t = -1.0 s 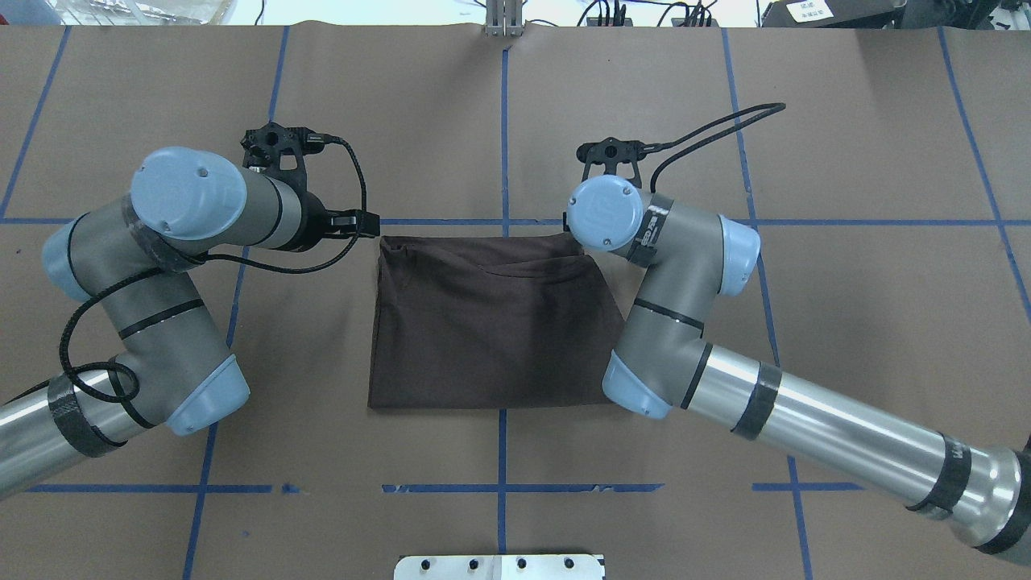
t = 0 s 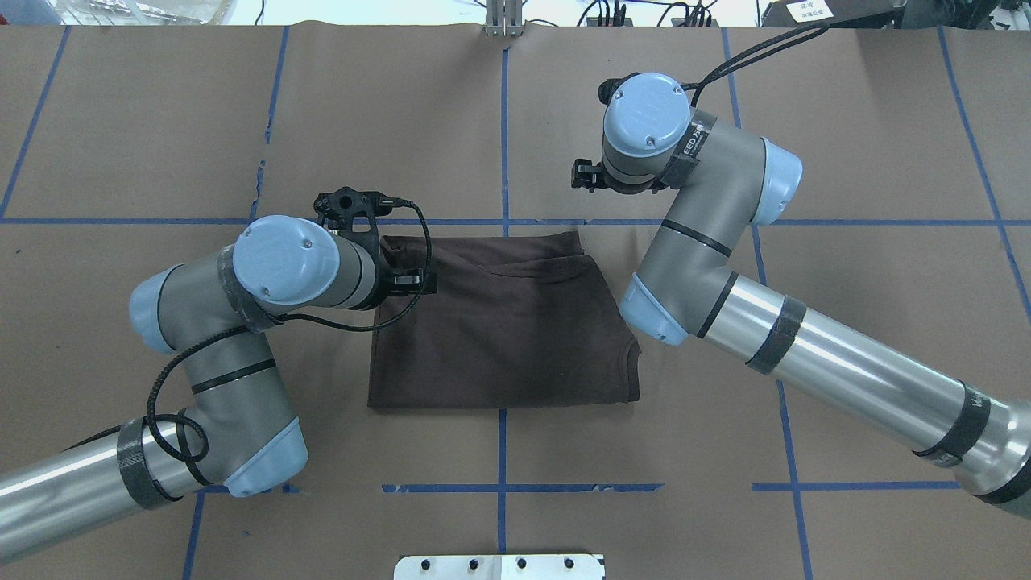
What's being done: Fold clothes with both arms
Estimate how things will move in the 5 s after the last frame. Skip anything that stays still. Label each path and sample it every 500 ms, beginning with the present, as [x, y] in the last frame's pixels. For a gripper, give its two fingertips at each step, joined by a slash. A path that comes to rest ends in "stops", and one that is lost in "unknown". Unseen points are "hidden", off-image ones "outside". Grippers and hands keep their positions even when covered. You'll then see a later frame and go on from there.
robot's left gripper: [364, 288]/[422, 287] [386, 286]/[443, 284] [374, 265]/[431, 262] [350, 238]/[406, 234] [323, 195]/[382, 198] [308, 188]/[367, 194] [308, 190]/[367, 195] [309, 189]/[368, 195] [251, 197]/[311, 208] [32, 209]/[97, 218] outside
robot's right gripper: [595, 188]/[651, 188] [595, 189]/[652, 190] [596, 191]/[652, 191] [589, 195]/[646, 195] [554, 221]/[612, 223] [535, 261]/[591, 257] [547, 267]/[602, 261] [598, 218]/[654, 209] [742, 182]/[801, 170] [973, 206]/outside outside

